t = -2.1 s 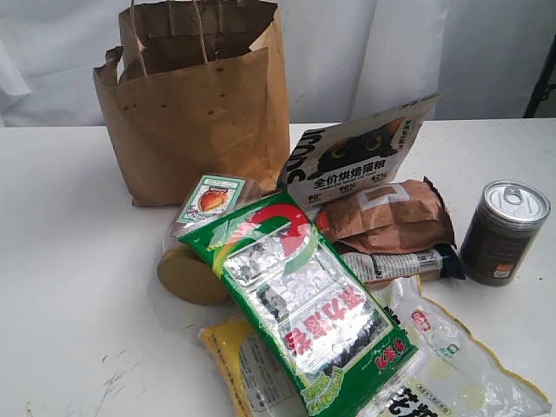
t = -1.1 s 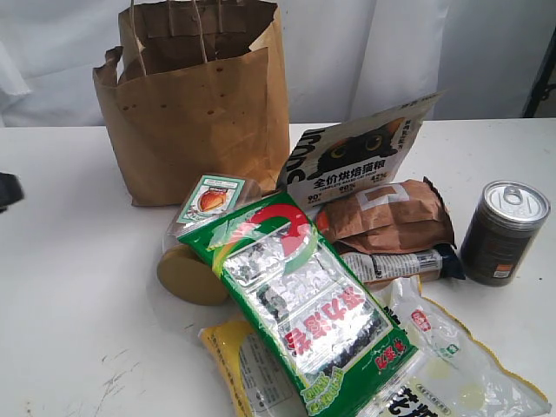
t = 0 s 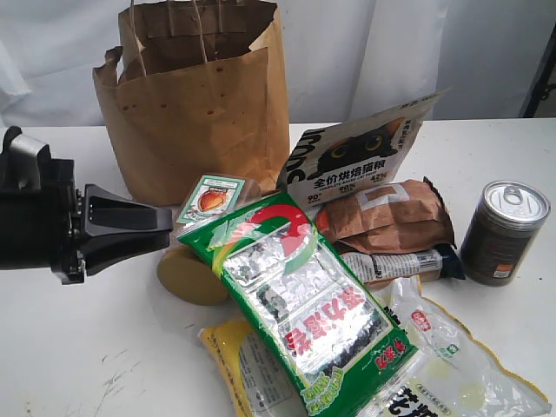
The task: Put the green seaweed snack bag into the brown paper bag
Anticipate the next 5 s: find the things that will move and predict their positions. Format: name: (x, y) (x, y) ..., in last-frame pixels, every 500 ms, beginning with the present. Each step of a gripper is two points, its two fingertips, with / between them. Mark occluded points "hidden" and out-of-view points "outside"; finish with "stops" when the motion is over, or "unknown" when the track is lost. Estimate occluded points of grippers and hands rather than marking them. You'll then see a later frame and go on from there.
green seaweed snack bag: (301, 302) (301, 302) (301, 302) (301, 302) (301, 302) (310, 305) (292, 236) (265, 149) (74, 4) hidden hidden
robot's left gripper: (169, 239)/(174, 224) (170, 247)/(178, 217) (169, 277)/(188, 229) (204, 288)/(244, 246) (245, 322)/(287, 283) (260, 312)/(305, 284) (288, 305)/(290, 304) (247, 162)/(248, 161) outside outside outside

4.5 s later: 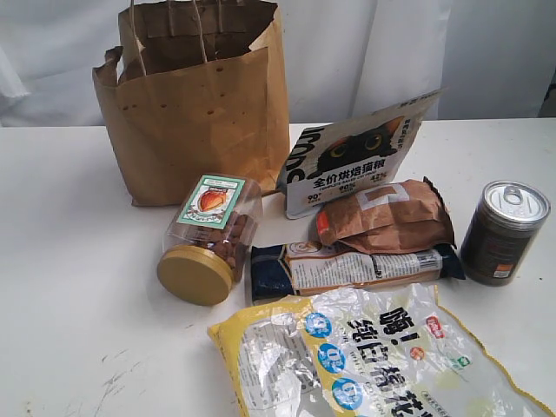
green seaweed snack bag: hidden hidden (187, 2) (189, 32) (192, 69) (191, 106) stops
brown paper bag: (198, 106) (198, 106) (198, 106) (193, 106) (187, 107) (182, 106) stops

